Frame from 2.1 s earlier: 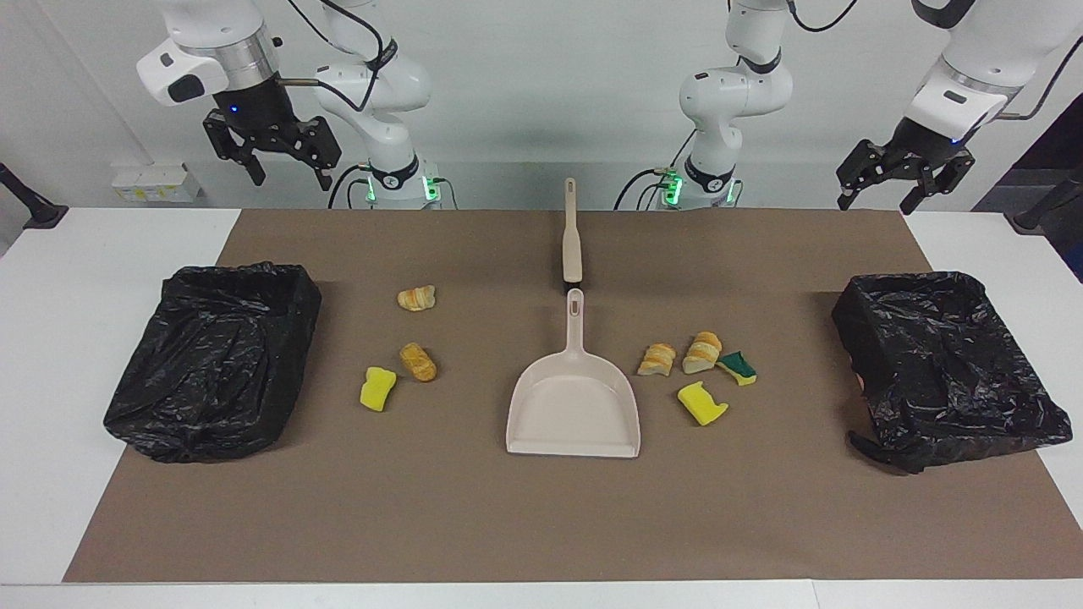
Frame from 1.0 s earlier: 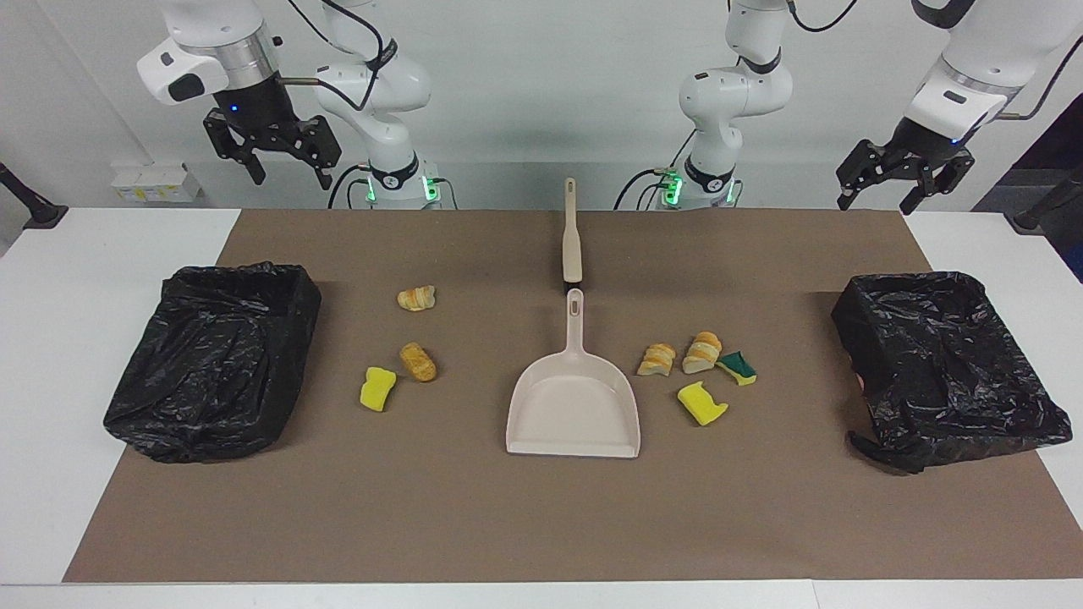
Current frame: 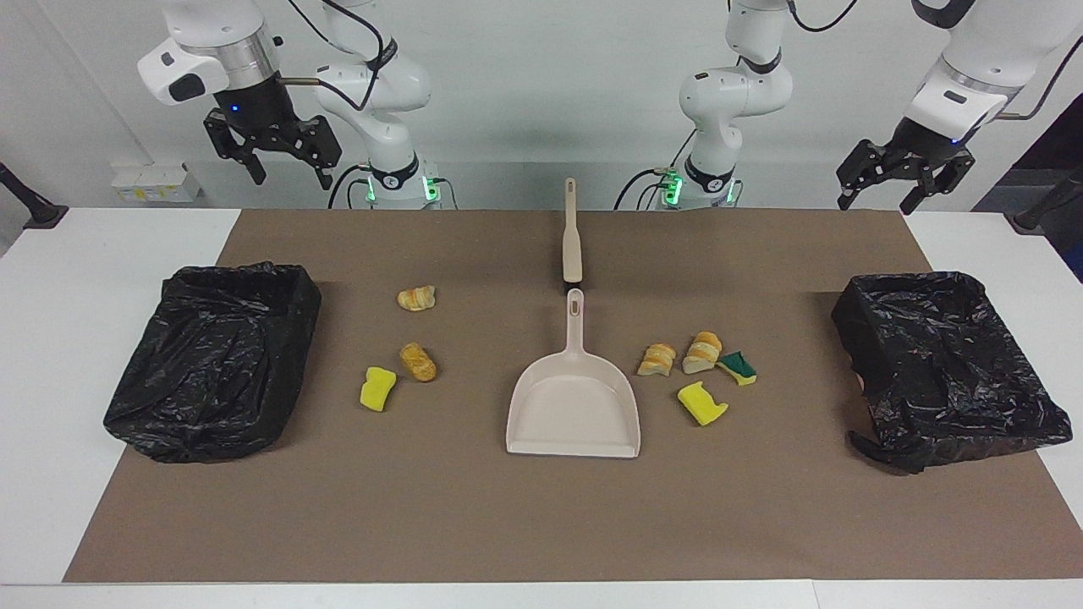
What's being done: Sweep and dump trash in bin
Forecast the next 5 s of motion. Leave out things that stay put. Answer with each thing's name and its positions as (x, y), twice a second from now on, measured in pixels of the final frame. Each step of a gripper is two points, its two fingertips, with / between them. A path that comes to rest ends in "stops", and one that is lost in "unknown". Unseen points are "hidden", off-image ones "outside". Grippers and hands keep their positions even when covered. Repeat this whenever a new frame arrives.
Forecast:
beige dustpan: (574, 392) (574, 392) (574, 392) (574, 392) (574, 392) (574, 392) (574, 392) (573, 393) (565, 397) (559, 402) (546, 397)
robot's left gripper: (846, 206)/(904, 209) (846, 206)/(904, 209) (846, 206)/(904, 209) (835, 203)/(893, 207) (748, 184)/(802, 191) (680, 180)/(730, 186) (653, 178)/(700, 183) (648, 182)/(694, 187) (635, 183)/(681, 188) (618, 186)/(663, 191) (580, 192)/(622, 198)
robot's right gripper: (263, 181)/(325, 186) (270, 184)/(332, 188) (324, 224)/(386, 227) (430, 289)/(487, 295) (511, 317)/(562, 323) (550, 337)/(595, 341) (558, 343)/(598, 346) (565, 345)/(590, 348) (564, 350)/(580, 352) (526, 348)/(544, 346) (497, 357)/(510, 346)

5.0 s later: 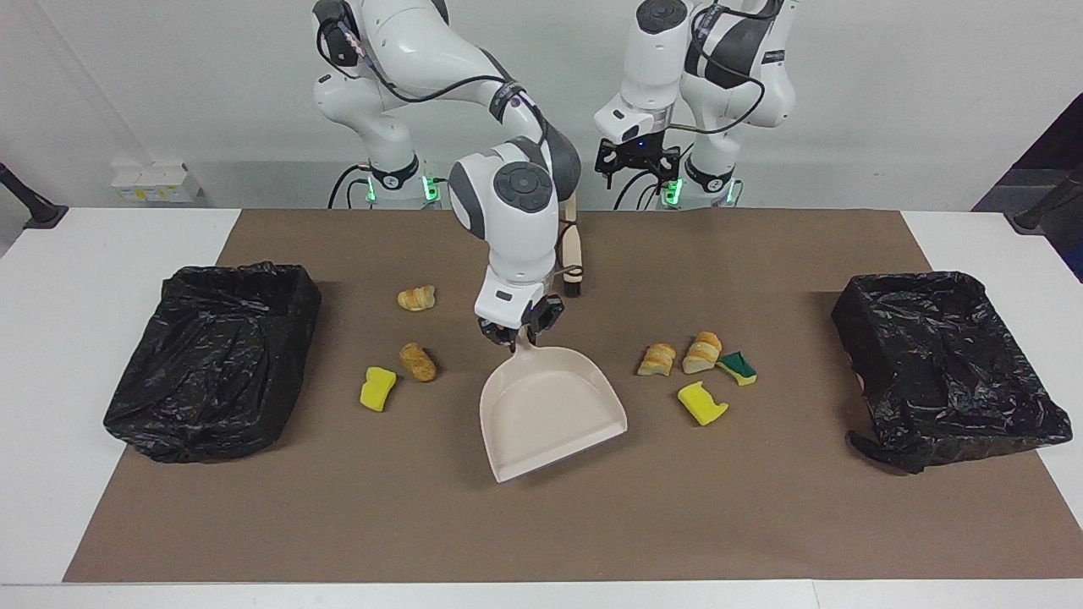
beige hand brush: (572, 242) (572, 242) (572, 242) (572, 242) (573, 241) (577, 239) (609, 233) (684, 259) (743, 298) (696, 315) (654, 330)
striped croissant piece: (657, 359) (657, 359) (657, 359) (657, 359) (657, 359) (657, 359) (657, 359) (657, 359) (649, 359) (624, 359) (591, 356)
striped croissant piece: (702, 352) (702, 352) (702, 352) (702, 352) (702, 352) (702, 352) (702, 352) (702, 352) (694, 353) (665, 357) (630, 365)
green and yellow sponge piece: (736, 367) (736, 367) (736, 367) (736, 367) (736, 367) (736, 367) (736, 367) (736, 367) (726, 370) (691, 381) (648, 394)
yellow sponge piece: (702, 403) (702, 403) (702, 403) (702, 403) (702, 403) (702, 403) (702, 403) (702, 403) (701, 404) (696, 408) (677, 413)
robot's left gripper: (583, 191)/(626, 197) (553, 205)/(592, 208) (551, 209)/(588, 212) (546, 212)/(583, 215) (569, 209)/(580, 209) (584, 196)/(594, 195) (643, 206)/(655, 204) (718, 241)/(730, 238) (711, 264)/(722, 261) (664, 281)/(675, 280) (624, 291)/(635, 291)
robot's right gripper: (499, 356)/(512, 345) (490, 360)/(497, 347) (488, 361)/(495, 347) (485, 367)/(492, 353) (485, 367)/(492, 353) (488, 370)/(495, 357) (494, 372)/(501, 358) (503, 377)/(504, 362) stops

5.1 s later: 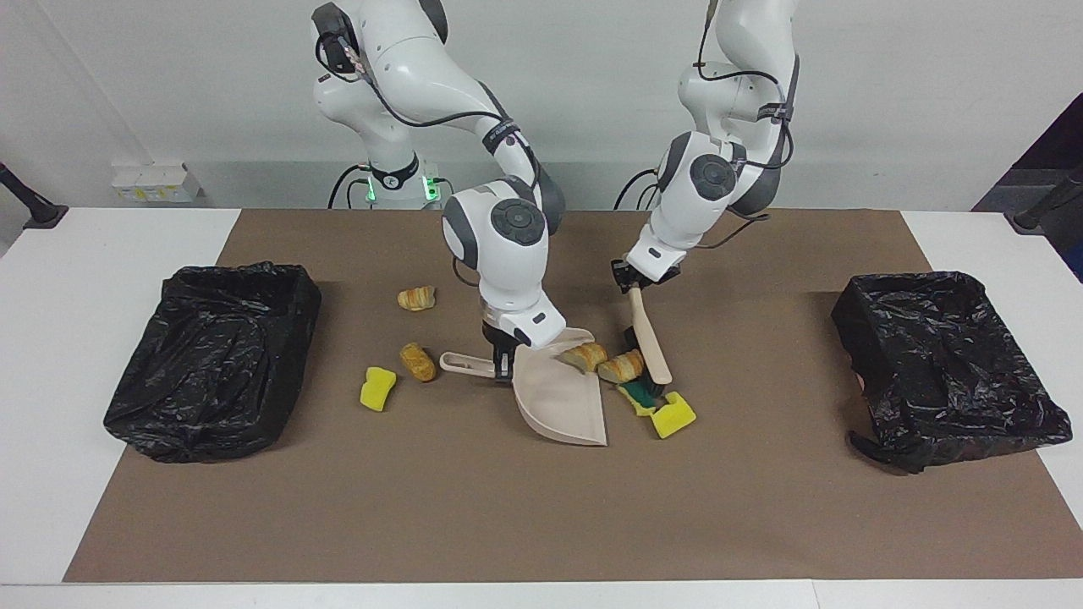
beige dustpan: (550, 384) (548, 386) (548, 386) (546, 386) (545, 387) (543, 388) (541, 388) (539, 389) (526, 391) (486, 396) (381, 349)
beige hand brush: (645, 333) (602, 331) (646, 341) (660, 355) (675, 370) (680, 373) (658, 343) (636, 312) (612, 282) (582, 252) (577, 252)
striped croissant piece: (582, 355) (557, 355) (557, 355) (555, 356) (554, 356) (553, 357) (550, 357) (548, 357) (536, 358) (501, 360) (406, 315)
striped croissant piece: (621, 367) (567, 376) (572, 376) (571, 376) (571, 377) (570, 377) (569, 375) (568, 373) (557, 373) (524, 377) (425, 335)
green and yellow sponge piece: (638, 398) (589, 399) (594, 411) (588, 412) (583, 414) (576, 415) (564, 417) (552, 418) (531, 422) (488, 429) (377, 385)
yellow sponge piece: (672, 414) (672, 414) (671, 414) (665, 414) (658, 414) (646, 414) (618, 410) (590, 407) (559, 407) (520, 414) (413, 371)
robot's left gripper: (610, 291)/(621, 291) (585, 280)/(597, 281) (641, 292)/(654, 293) (708, 324)/(721, 325) (689, 333)/(702, 335) (626, 312)/(638, 315) (612, 285)/(624, 288) (616, 260)/(629, 261) (575, 205)/(587, 204) (573, 212)/(584, 212) (568, 216)/(579, 216)
robot's right gripper: (501, 381)/(501, 367) (499, 382)/(500, 368) (499, 382)/(499, 368) (498, 383)/(498, 368) (495, 383)/(496, 369) (495, 384)/(495, 369) (492, 385)/(492, 370) (490, 387)/(490, 372) (474, 393)/(475, 378) (402, 380)/(406, 364) (316, 341)/(323, 325)

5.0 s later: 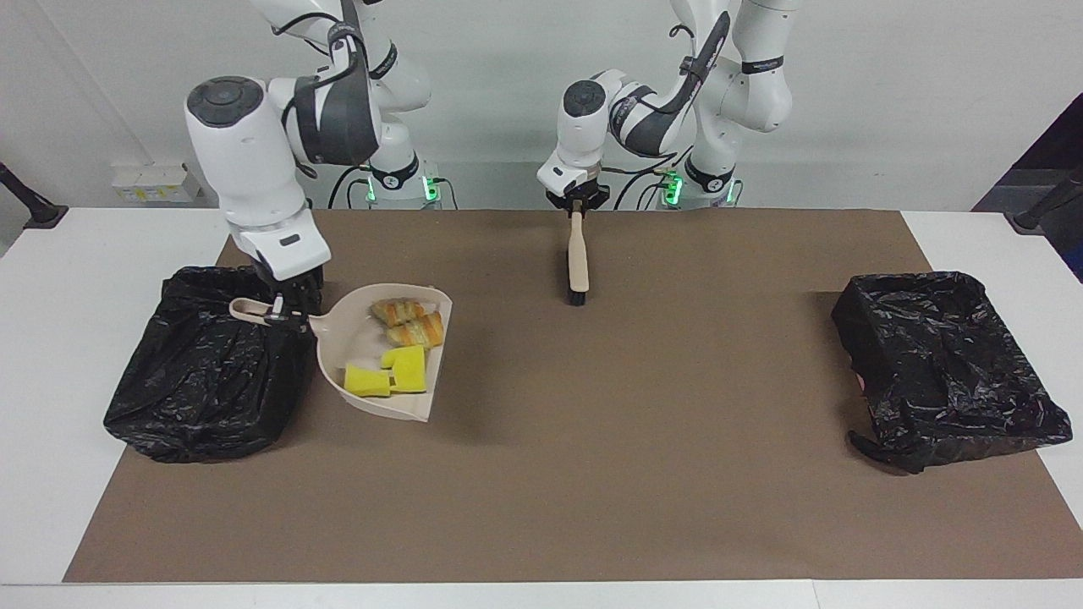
beige dustpan: (372, 345) (287, 306) (233, 291) (174, 282) (162, 288) (150, 293) (121, 288) (101, 280) (142, 284) (178, 295) (263, 325)
striped croissant piece: (398, 311) (318, 274) (266, 261) (213, 255) (230, 273) (247, 291) (252, 302) stops
striped croissant piece: (416, 332) (335, 293) (279, 278) (224, 272) (229, 287) (233, 302) (226, 313) (220, 316) (220, 316) hidden hidden
green and yellow sponge piece: (367, 381) (280, 340) (223, 323) (160, 311) (166, 317) (172, 323) (177, 329) (166, 358) (157, 376) stops
yellow sponge piece: (404, 367) (321, 328) (263, 312) (204, 305) (211, 317) (217, 329) (214, 337) (203, 345) (198, 350) hidden hidden
robot's left gripper: (568, 216)/(579, 216) (560, 216)/(587, 217) (572, 237)/(613, 236) (618, 250)/(664, 249) (682, 265)/(730, 264) (746, 265)/(797, 266) (807, 248)/(862, 250) (836, 230)/(892, 232) (818, 176)/(879, 179) (816, 153)/(877, 155) (816, 160)/(877, 162)
robot's right gripper: (309, 337)/(316, 321) (217, 298)/(226, 283) (128, 269)/(139, 255) (72, 263)/(84, 250) (78, 262)/(89, 249) (81, 261)/(90, 247) (56, 249)/(64, 235) (45, 238)/(52, 224) (87, 244)/(96, 231) (148, 274)/(161, 262) (257, 292)/(274, 283)

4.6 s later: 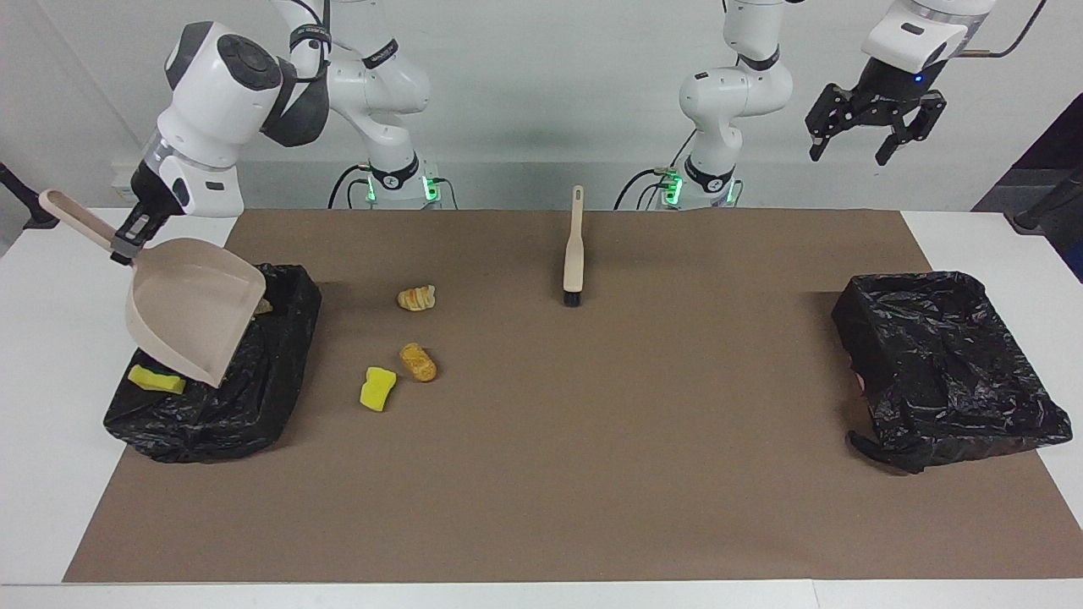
beige dustpan: (183, 298) (282, 331) (382, 363) (493, 378) (592, 387) (607, 381) stops
robot's left gripper: (815, 154)/(876, 157) (817, 161)/(877, 163) (816, 161)/(876, 164) (816, 161)/(876, 164) (814, 161)/(875, 164) (814, 161)/(875, 164) (814, 161)/(875, 164) (816, 163)/(876, 165) (817, 164)/(878, 166) (817, 164)/(878, 166) (824, 196)/(886, 198)
robot's right gripper: (169, 277)/(182, 266) (280, 298)/(297, 289) (390, 326)/(409, 321) (515, 339)/(533, 338) (577, 338)/(594, 338) (594, 331)/(610, 330) (591, 335)/(607, 335) (591, 335)/(608, 335) (588, 337)/(608, 337) (585, 328)/(617, 328) (573, 274)/(604, 273)

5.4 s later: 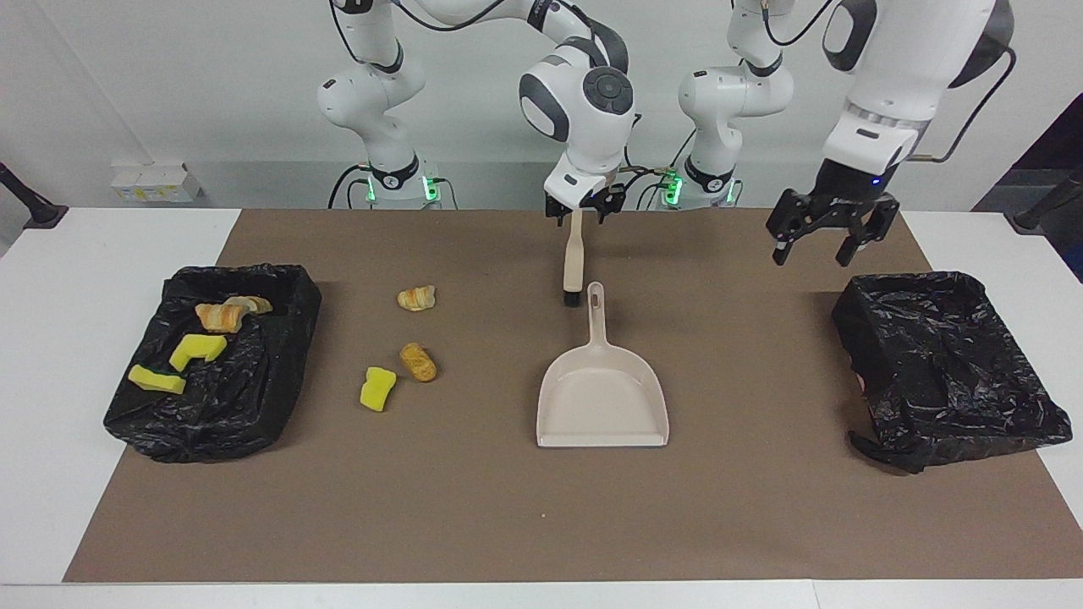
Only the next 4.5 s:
beige dustpan: (602, 386) (602, 386) (602, 386) (602, 386) (600, 388) (606, 392) (602, 370) (599, 346) (597, 335) (593, 324)
beige hand brush: (574, 252) (574, 252) (574, 252) (574, 252) (565, 252) (508, 254) (468, 252) (428, 251) (419, 260) (445, 285)
small croissant piece: (416, 298) (416, 298) (416, 298) (416, 298) (416, 298) (416, 298) (416, 298) (416, 298) (416, 298) (440, 323)
robot's left gripper: (764, 273)/(822, 274) (649, 322)/(703, 327) (588, 325)/(635, 331) (582, 315)/(622, 318) (595, 319)/(610, 320) (627, 326)/(642, 332) (663, 294)/(675, 304) (651, 282)/(660, 292) stops
robot's right gripper: (559, 220)/(597, 218) (551, 202)/(587, 204) (565, 204)/(596, 206) (574, 209)/(588, 211) (571, 212)/(582, 213) (526, 202)/(538, 205) (475, 202)/(485, 207) (446, 204)/(456, 210) (457, 221)/(466, 227) (494, 255)/(504, 261)

